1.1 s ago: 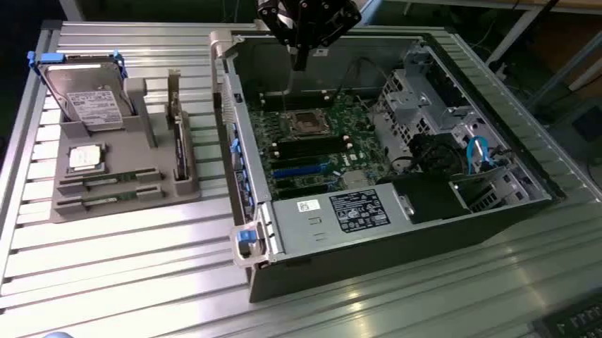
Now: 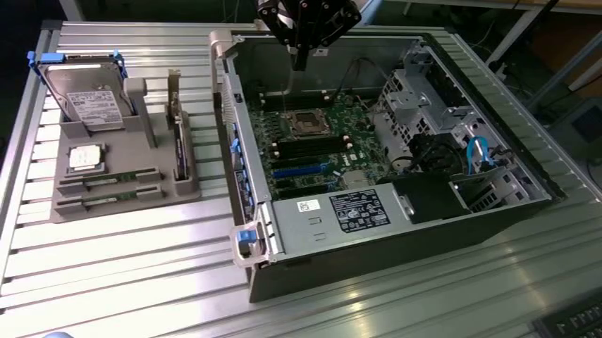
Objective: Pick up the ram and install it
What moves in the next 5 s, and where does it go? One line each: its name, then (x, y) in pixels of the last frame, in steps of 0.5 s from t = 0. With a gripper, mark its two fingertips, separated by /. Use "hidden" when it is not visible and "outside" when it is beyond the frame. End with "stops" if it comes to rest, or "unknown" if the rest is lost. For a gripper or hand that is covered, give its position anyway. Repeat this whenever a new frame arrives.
black robot gripper: (296, 69)/(302, 70) (271, 70)/(277, 71) (245, 71)/(251, 72) (219, 72)/(226, 73) (194, 73)/(200, 73) (166, 74)/(173, 74) (141, 75)/(148, 75) (117, 76)/(124, 75) (104, 78)/(112, 77) (94, 80)/(102, 79) (84, 81)/(93, 81)

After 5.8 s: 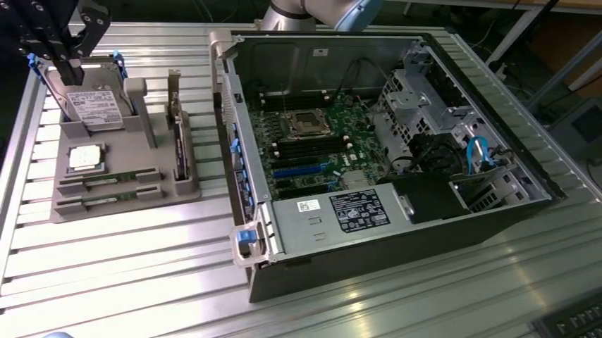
black robot gripper: (69, 84)/(77, 84) (70, 87)/(78, 87) (71, 89)/(79, 89) (71, 90)/(81, 90) (71, 92)/(84, 92) (71, 94)/(87, 93) (72, 97)/(89, 96) (75, 103)/(92, 102) (78, 109)/(94, 109) stops

